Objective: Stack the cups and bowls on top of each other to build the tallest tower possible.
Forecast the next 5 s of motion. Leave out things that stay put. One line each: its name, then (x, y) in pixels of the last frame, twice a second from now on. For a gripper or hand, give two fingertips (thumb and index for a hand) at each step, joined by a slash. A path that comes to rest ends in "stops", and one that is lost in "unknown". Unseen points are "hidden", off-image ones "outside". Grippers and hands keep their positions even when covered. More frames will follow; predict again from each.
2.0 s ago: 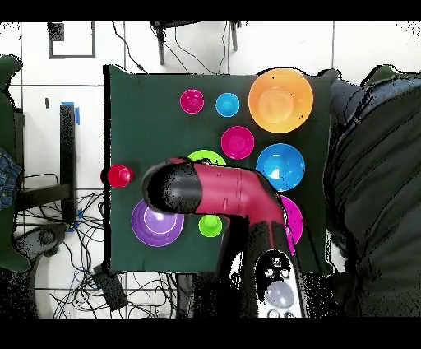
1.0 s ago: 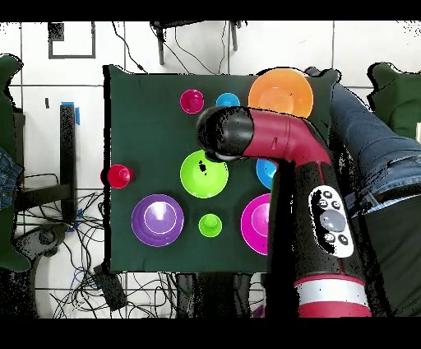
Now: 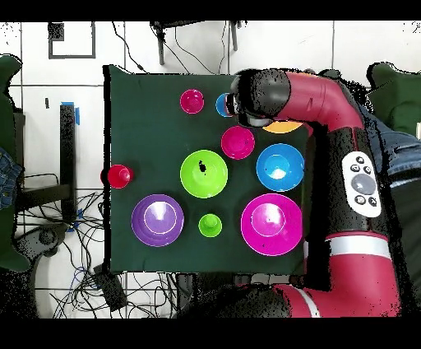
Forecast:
purple cup: hidden hidden hidden hidden hidden hidden hidden hidden hidden (388, 252) (384, 217)
human hand: outside outside outside outside outside outside outside (380, 273)/(387, 282) (383, 267)/(393, 275) (380, 245)/(390, 253) (376, 210)/(386, 218)
gripper: (243, 104)/(257, 102) (254, 102)/(268, 98) (255, 92)/(269, 86) (251, 85)/(265, 80) (246, 89)/(259, 82) (253, 99)/(264, 92) (257, 107)/(268, 100) (251, 119)/(261, 112) (248, 125)/(257, 118) (249, 125)/(258, 119) (251, 127)/(261, 120)

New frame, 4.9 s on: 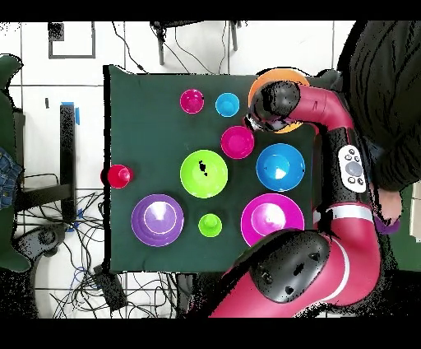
large orange bowl: (280, 100) (280, 100) (280, 100) (283, 98) (285, 101) (285, 97) (254, 91) (227, 108) (209, 136) (198, 159) (186, 167)
purple cup: (387, 223) (372, 196) hidden hidden hidden hidden (335, 94) (328, 32) hidden hidden hidden
human hand: (378, 215)/(388, 223) (369, 190)/(378, 199) outside outside outside outside (331, 86)/(338, 92) (324, 23)/(334, 26) outside outside outside
gripper: (250, 126)/(260, 120) (253, 127)/(263, 120) (258, 125)/(267, 117) (259, 121)/(262, 118) (264, 121)/(264, 121) (264, 121)/(264, 121) (239, 116)/(239, 116) (208, 128)/(208, 128) (189, 153)/(189, 153) (179, 179)/(179, 179) (171, 191)/(171, 191)

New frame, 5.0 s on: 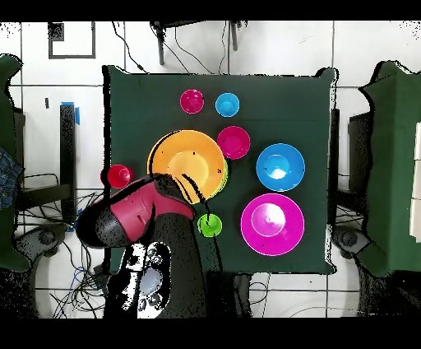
large orange bowl: (186, 167) (194, 182) (203, 194) (211, 203) (215, 202) (212, 192) (207, 180) (198, 166) (201, 165) (202, 165) (209, 171)
green bowl: (204, 173) hidden hidden (210, 189) (212, 189) (212, 187) hidden hidden hidden hidden hidden
green cup: (210, 225) (210, 226) (211, 232) (212, 237) (215, 243) (220, 248) (225, 247) (229, 245) (235, 242) (238, 240) (238, 240)
gripper: (171, 190)/(171, 190) (176, 201)/(176, 201) (183, 206)/(183, 206) (185, 209)/(185, 209) (195, 212)/(195, 212) (194, 208)/(194, 208) (188, 197)/(188, 197) (183, 186)/(183, 186) (181, 180)/(181, 180) (187, 183)/(187, 183) (193, 188)/(193, 188)

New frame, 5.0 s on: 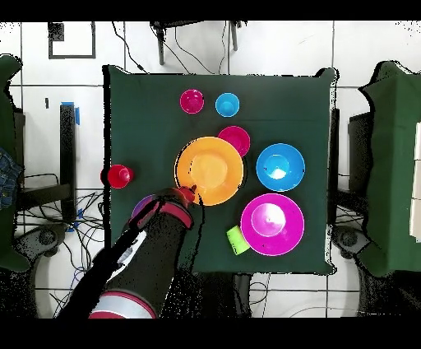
gripper: (193, 189)/(193, 189) (196, 193)/(196, 193) (196, 194)/(196, 194) (194, 193)/(194, 193) (191, 190)/(191, 190) (188, 186)/(191, 185) (184, 187)/(194, 182) (184, 188)/(194, 183) (179, 188)/(191, 184) (169, 188)/(181, 184) (161, 192)/(173, 189)

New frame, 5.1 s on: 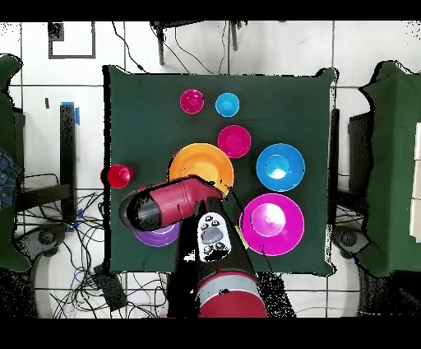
gripper: (161, 194)/(174, 190) (166, 190)/(179, 186) (178, 186)/(191, 183) (194, 184)/(207, 181) (197, 182)/(209, 179) (188, 184)/(201, 181) (188, 185)/(200, 182) (193, 183)/(205, 180) (193, 182)/(204, 179) stops

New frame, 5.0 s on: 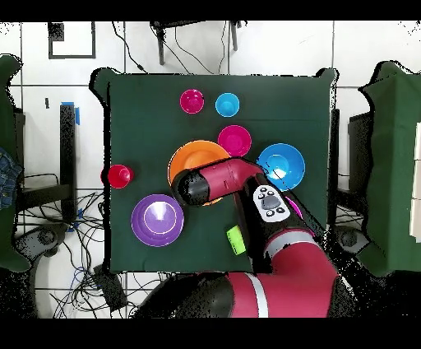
large orange bowl: (201, 173) (201, 169) (200, 160) (198, 149) (195, 138) (192, 132) stops
gripper: (193, 180)/(204, 177) (193, 175)/(204, 172) (192, 169)/(203, 165) (190, 157)/(201, 153) (188, 147)/(199, 143) (186, 141)/(197, 137) (186, 146)/(198, 142) (189, 154)/(201, 151) (176, 138)/(189, 135) (179, 119)/(193, 116) (206, 118)/(219, 115)

